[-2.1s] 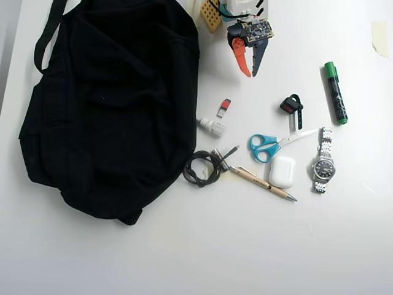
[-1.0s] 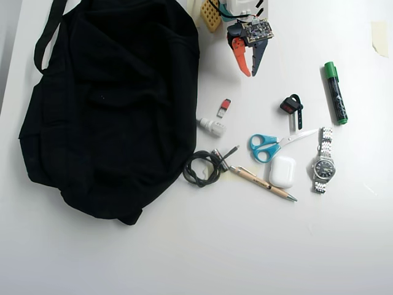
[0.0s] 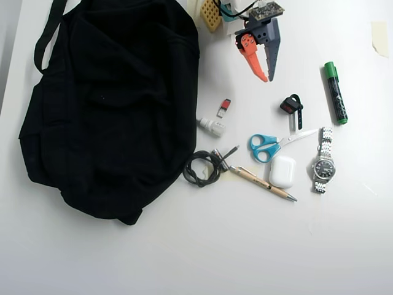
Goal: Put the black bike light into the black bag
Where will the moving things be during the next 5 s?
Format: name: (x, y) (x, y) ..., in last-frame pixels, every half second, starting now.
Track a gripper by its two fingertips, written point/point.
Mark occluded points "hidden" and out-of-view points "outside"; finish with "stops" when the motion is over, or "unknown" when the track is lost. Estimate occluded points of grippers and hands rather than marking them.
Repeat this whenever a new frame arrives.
orange and dark grey gripper: (266, 81)/(271, 81) (275, 79)/(283, 76) (284, 78)/(294, 73) (291, 85)/(300, 80) (298, 93)/(307, 87) (297, 98)/(309, 89) (292, 100)/(309, 87) (285, 107)/(307, 92) stops

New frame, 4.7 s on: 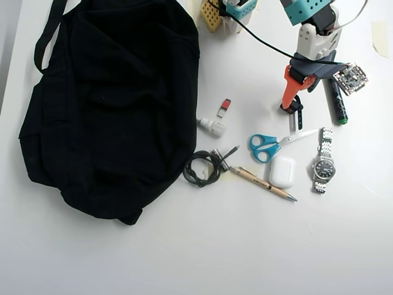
orange and dark grey gripper: (285, 108)/(309, 92) (282, 110)/(306, 94) (279, 111)/(303, 96) (279, 111)/(302, 97) (280, 111)/(302, 98) (281, 111)/(302, 99) (284, 111)/(301, 101) (289, 111)/(302, 103) (292, 111)/(303, 103) (286, 112)/(297, 104) (280, 111)/(293, 103)

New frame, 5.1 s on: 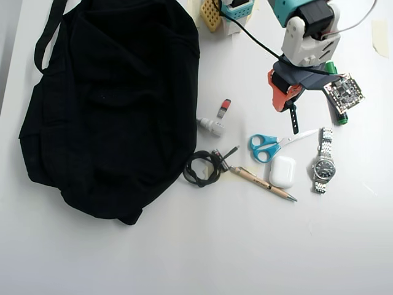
black bike light with strap: (287, 107) (294, 104) (269, 104) (228, 105) (198, 98) (168, 91) (138, 84) stops
orange and dark grey gripper: (279, 111)/(292, 103) (284, 106)/(300, 98) (258, 110)/(276, 105) (217, 109)/(236, 108) (189, 100)/(206, 101) (161, 91)/(176, 94) (133, 82)/(146, 87) (176, 81)/(190, 84) (285, 35)/(294, 34) (280, 41)/(285, 41) (261, 77)/(265, 77)

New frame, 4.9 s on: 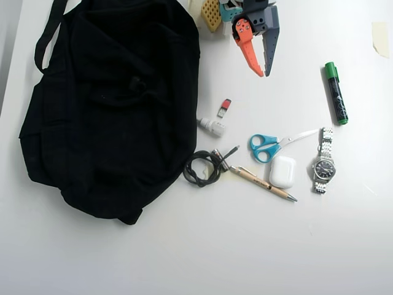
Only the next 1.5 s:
orange and dark grey gripper: (262, 76)/(267, 76) (254, 80)/(259, 80) (247, 83)/(252, 83) (244, 80)/(249, 80)

